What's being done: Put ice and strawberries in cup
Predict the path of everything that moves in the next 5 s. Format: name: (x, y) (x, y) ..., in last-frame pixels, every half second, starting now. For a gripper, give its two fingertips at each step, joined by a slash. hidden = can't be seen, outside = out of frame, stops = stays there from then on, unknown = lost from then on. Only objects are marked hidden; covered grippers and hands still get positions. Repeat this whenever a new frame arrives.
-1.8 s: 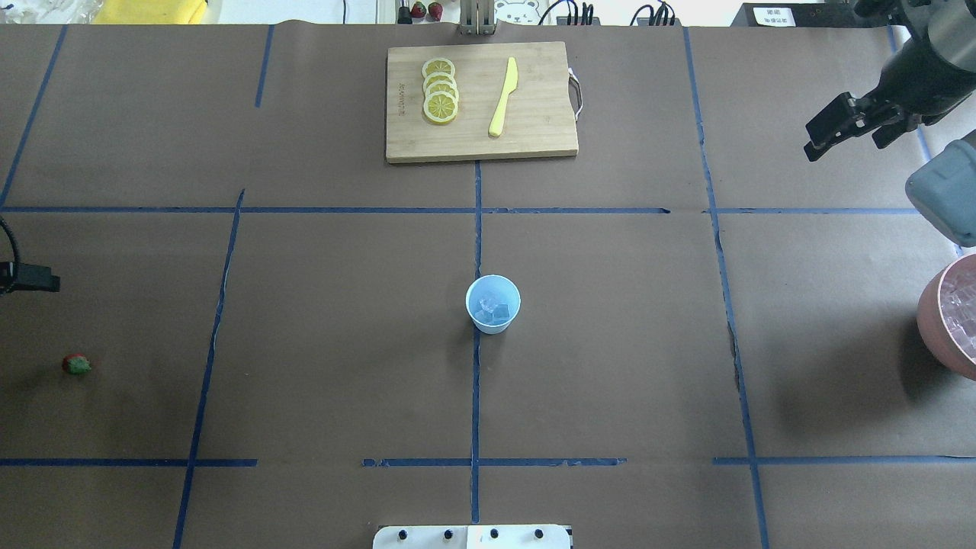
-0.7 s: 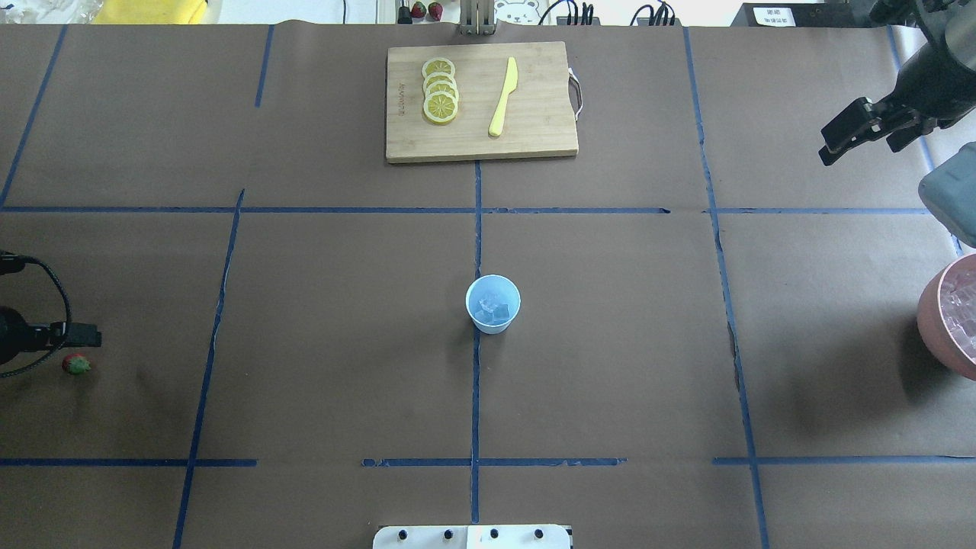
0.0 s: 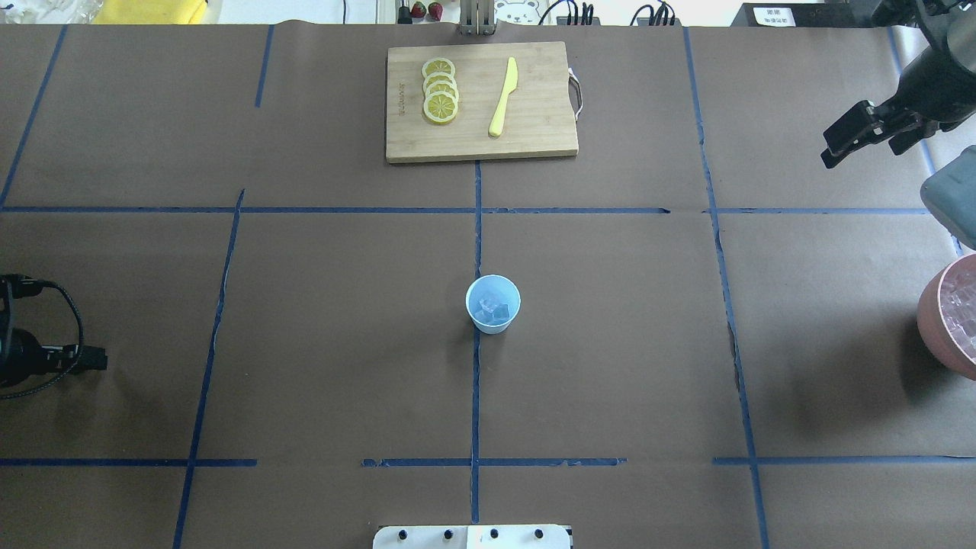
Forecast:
red strawberry: hidden hidden hidden hidden hidden hidden hidden (464, 300) (489, 303) (493, 307) (495, 316)
robot's left gripper: (46, 366)/(103, 363) (52, 366)/(101, 363) (62, 363)/(92, 361) (61, 358)/(82, 357) (96, 334)/(119, 332) (216, 288)/(240, 285) (361, 294)/(385, 289) (457, 299)/(479, 295) (478, 301)/(500, 298) (481, 301)/(506, 297) (458, 295)/(520, 286)
robot's right gripper: (827, 163)/(891, 151) (827, 164)/(891, 151) (829, 166)/(893, 154) (830, 167)/(894, 155) (834, 173)/(897, 160) (876, 183)/(937, 169) (959, 187)/outside outside outside outside outside

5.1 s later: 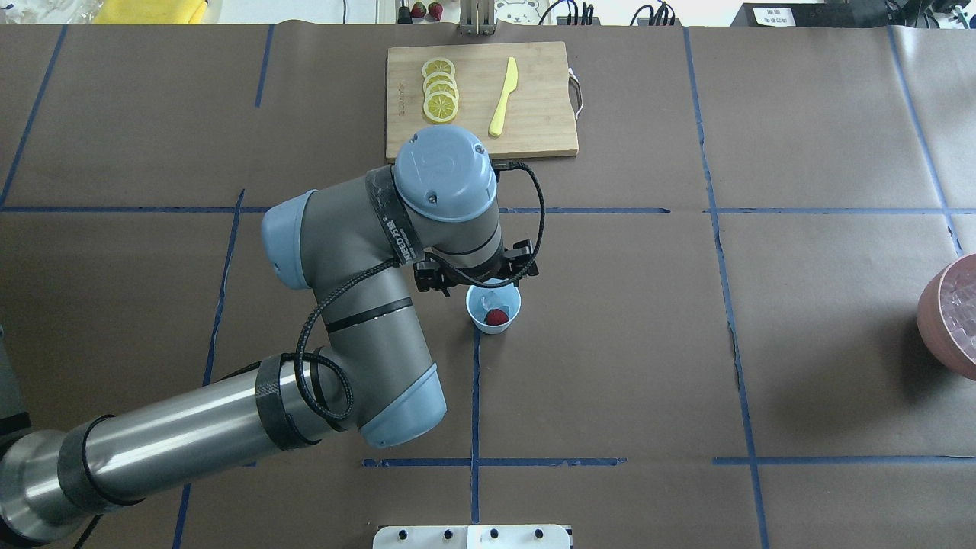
robot's left gripper: (451, 289)/(513, 281) (343, 231)/(407, 232) (184, 180)/(252, 188) outside/(34, 160) outside outside outside outside outside outside outside

